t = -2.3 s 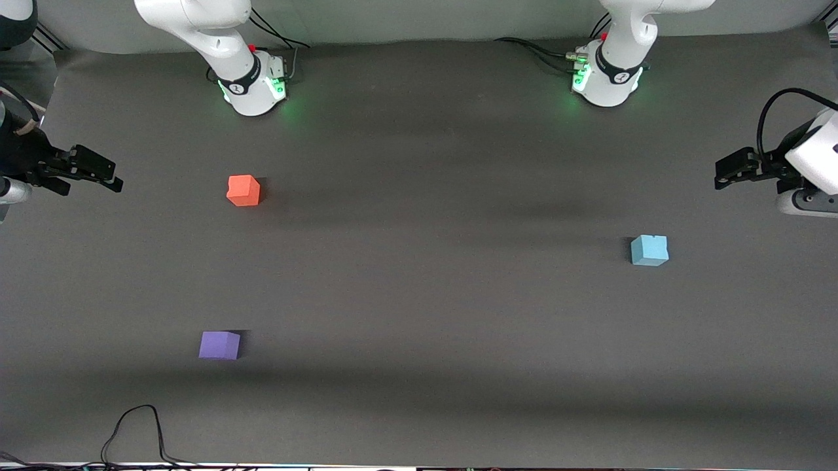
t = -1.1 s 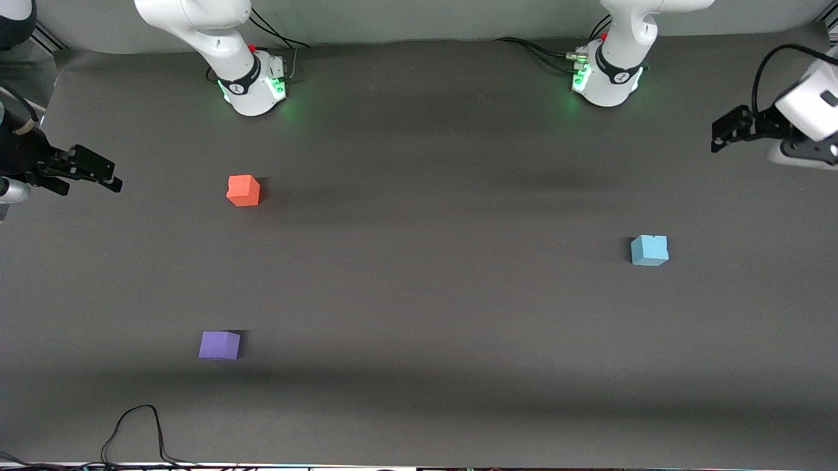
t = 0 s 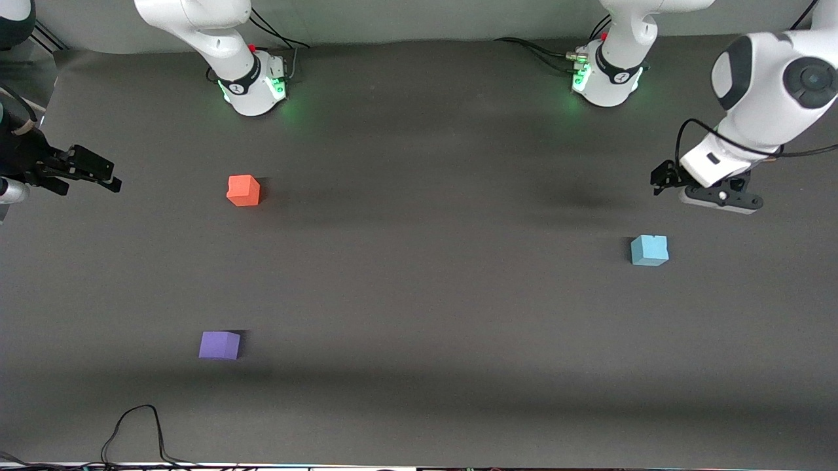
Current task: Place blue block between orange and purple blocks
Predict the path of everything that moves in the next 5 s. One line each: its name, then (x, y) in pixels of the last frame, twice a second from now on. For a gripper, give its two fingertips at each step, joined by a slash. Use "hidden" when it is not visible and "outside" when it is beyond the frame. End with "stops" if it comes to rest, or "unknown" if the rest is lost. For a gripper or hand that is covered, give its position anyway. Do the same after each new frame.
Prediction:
light blue block: (649, 250) (649, 250) (649, 250) (649, 251) (656, 254) (645, 251) (513, 237) (441, 226) (435, 229) stops
robot's left gripper: (656, 194)/(699, 202) (648, 221)/(687, 228) (635, 235)/(672, 242) (631, 241)/(666, 247) (641, 249)/(664, 253) (638, 242)/(664, 245) (502, 226)/(527, 227) (425, 216)/(447, 216) (419, 227)/(441, 227) (430, 230)/(468, 230) (569, 239)/(615, 238)
robot's right gripper: (69, 190)/(117, 188) (69, 190)/(117, 188) (69, 190)/(117, 188) (69, 190)/(117, 188) (68, 190)/(116, 188) (68, 190)/(116, 188) (68, 190)/(116, 188) (68, 190)/(116, 188) (68, 190)/(116, 188) (98, 206)/(145, 201) (230, 239)/(272, 226)

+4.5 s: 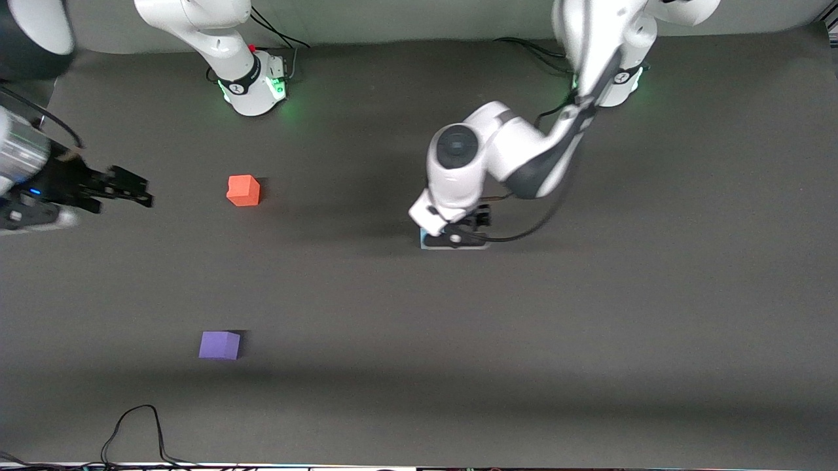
light blue block: (432, 233) (432, 233) (432, 233) (432, 233) (429, 233) (358, 242) (288, 251) (233, 258) stops
robot's left gripper: (432, 230)/(470, 230) (575, 238)/(620, 238) (700, 202)/(752, 204) (713, 195)/(766, 197) (721, 190)/(776, 193) (713, 188)/(768, 192) stops
robot's right gripper: (101, 208)/(148, 202) (236, 239)/(278, 226) (368, 242)/(405, 233) (415, 239)/(449, 233) (421, 241)/(446, 237) (403, 249)/(425, 248) (314, 262)/(338, 262) (211, 263)/(233, 262) (223, 266)/(242, 265) (216, 267)/(246, 266) (180, 254)/(216, 253)

